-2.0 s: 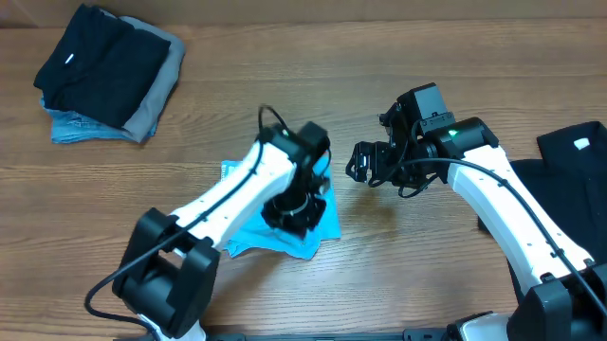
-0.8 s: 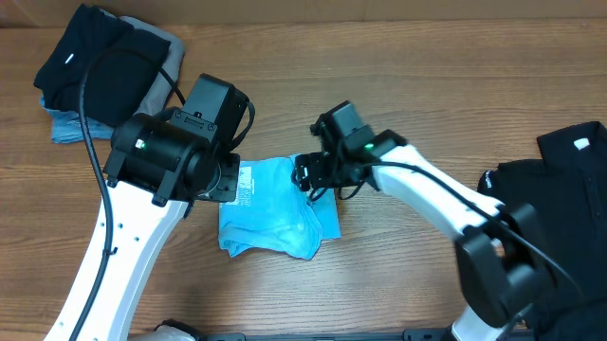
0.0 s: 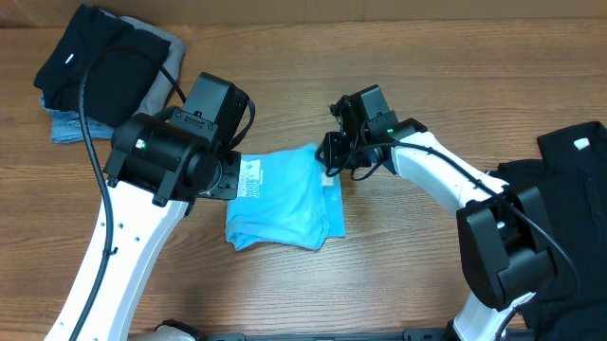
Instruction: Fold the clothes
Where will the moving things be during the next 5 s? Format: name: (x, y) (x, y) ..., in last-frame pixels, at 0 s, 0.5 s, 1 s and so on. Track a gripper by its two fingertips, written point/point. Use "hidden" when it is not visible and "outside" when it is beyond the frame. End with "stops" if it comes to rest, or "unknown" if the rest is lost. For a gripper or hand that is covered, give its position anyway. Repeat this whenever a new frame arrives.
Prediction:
robot's left gripper: (191, 175)/(218, 178) (185, 175)/(223, 179) (186, 174)/(224, 177) (186, 173)/(225, 176) (186, 172)/(226, 175) (186, 169)/(228, 173) (185, 169)/(229, 172) (185, 167)/(231, 171) stops
robot's right gripper: (315, 157)/(325, 157) (330, 207)/(348, 208) (321, 231)/(322, 231) (340, 194)/(340, 194) (339, 213)/(358, 210) (316, 157)/(341, 156) (303, 152)/(322, 150) (309, 151)/(315, 150) (331, 149)/(332, 150) (315, 146)/(334, 151) (320, 141)/(336, 142)

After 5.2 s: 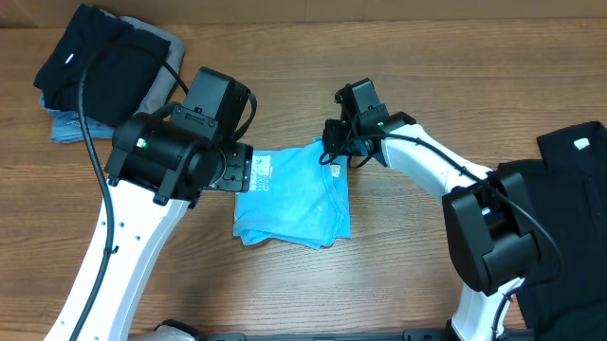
light blue folded T-shirt: (292, 194) (293, 194) (296, 193) (296, 193) (296, 193) (296, 193) (298, 193) (302, 193) (316, 185) (332, 175) (333, 180)
robot's left gripper: (189, 165)/(234, 168) (190, 164)/(235, 168) (190, 164)/(235, 167) (196, 160)/(251, 166) (228, 189)/(269, 187) (238, 200)/(276, 196) (254, 194)/(281, 187) (252, 202)/(276, 193) (227, 166)/(262, 165) (236, 160)/(271, 164) (263, 171)/(285, 178)
robot's right gripper: (325, 140)/(332, 141) (324, 153)/(325, 153) (347, 148)/(351, 152) (350, 175)/(358, 179) (349, 170)/(361, 172) (344, 178)/(357, 178) (348, 169)/(361, 171) (333, 198)/(339, 199) (334, 221)/(336, 223) (379, 158)/(382, 161) (348, 196)/(351, 199)

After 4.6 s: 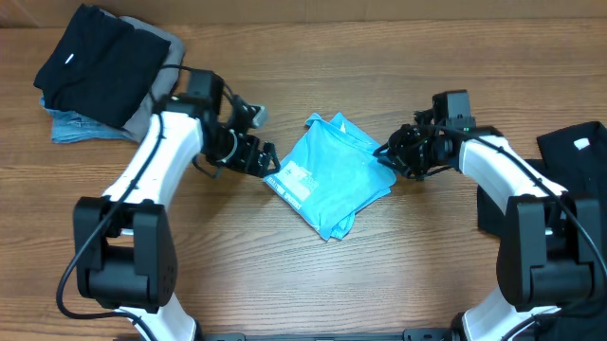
light blue folded T-shirt: (332, 175) (333, 182) (334, 190) (344, 198) (345, 199) (314, 169) (278, 135) (237, 97) (126, 27) (113, 36) (108, 37)
robot's left gripper: (248, 162)/(279, 169) (269, 181)/(285, 184) (273, 217)/(291, 217) (265, 183)/(298, 190) (300, 196)/(325, 195) (322, 202)/(345, 199) (328, 210)/(330, 209) (227, 82)/(228, 82) (97, 10)/(99, 9) (99, 37)/(102, 36) (72, 64)/(87, 46)
robot's right gripper: (372, 156)/(376, 160) (343, 208)/(346, 210) (352, 233)/(353, 234) (370, 220)/(372, 222) (364, 218)/(368, 220) (366, 223)/(369, 225) (373, 231)/(374, 231) (376, 189)/(378, 190) (376, 191)/(378, 193) (378, 197)/(380, 198) (378, 197)/(380, 198)

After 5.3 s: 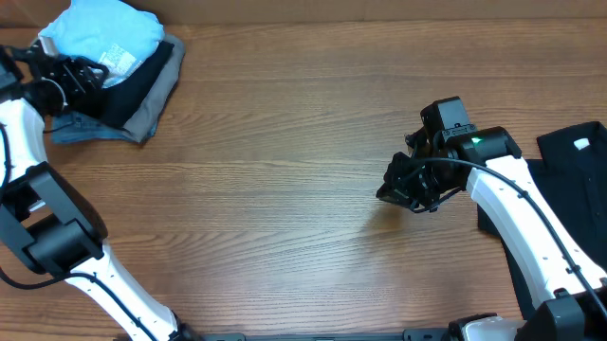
light blue folded T-shirt: (105, 38) (106, 38) (105, 40) (110, 45) (115, 50) stops
robot's left gripper: (88, 87)/(108, 70) (112, 73)/(118, 71) (113, 73)/(113, 72) (115, 67)/(120, 53) (110, 70)/(110, 69) (65, 100)/(85, 86) (60, 105)/(77, 97) (63, 105)/(87, 94) (70, 91)/(70, 91) (20, 73)/(36, 67) (33, 90)/(62, 78)

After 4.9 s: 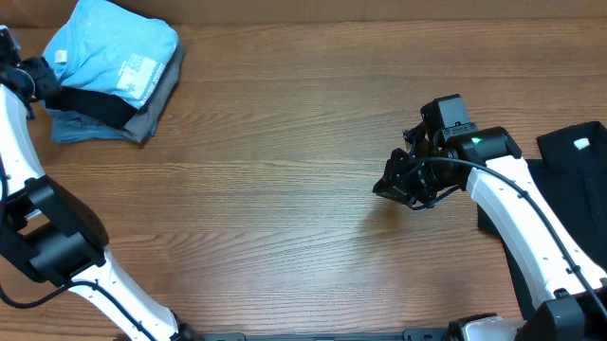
robot's left gripper: (22, 91)/(51, 78) (40, 87)/(58, 80) (39, 77)/(43, 76) (40, 90)/(54, 85) (51, 91)/(52, 91) (3, 89)/(31, 79) outside/(15, 44) (38, 66)/(117, 68) (85, 164)/(163, 166) (96, 156)/(168, 154) (103, 145)/(172, 142)
robot's right gripper: (374, 191)/(376, 192) (374, 191)/(376, 192) (374, 191)/(376, 192) (374, 190)/(376, 191) (374, 189)/(376, 191) (373, 188)/(376, 189) (374, 186)/(378, 188) (384, 132)/(413, 132) (394, 156)/(438, 151) (387, 164)/(428, 158) (396, 185)/(440, 158)

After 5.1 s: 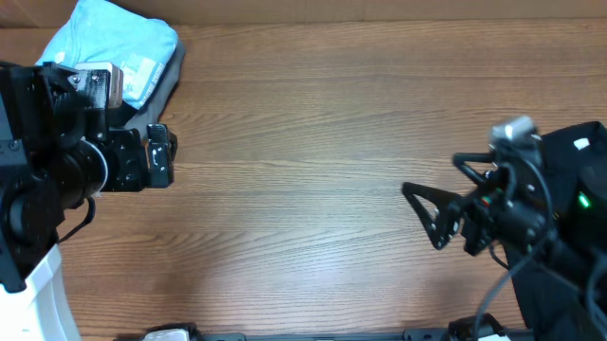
robot's left gripper: (105, 143)/(173, 140) (106, 142)/(174, 139) (106, 142)/(174, 139) (107, 142)/(174, 138) (107, 142)/(174, 138) (103, 147)/(171, 144) (90, 152)/(164, 154) (131, 197)/(193, 200) (153, 205)/(207, 210) (161, 206)/(212, 210) (161, 206)/(212, 210)
robot's right gripper: (408, 187)/(457, 157) (426, 210)/(480, 192) (409, 225)/(456, 210) (401, 221)/(446, 205) stops

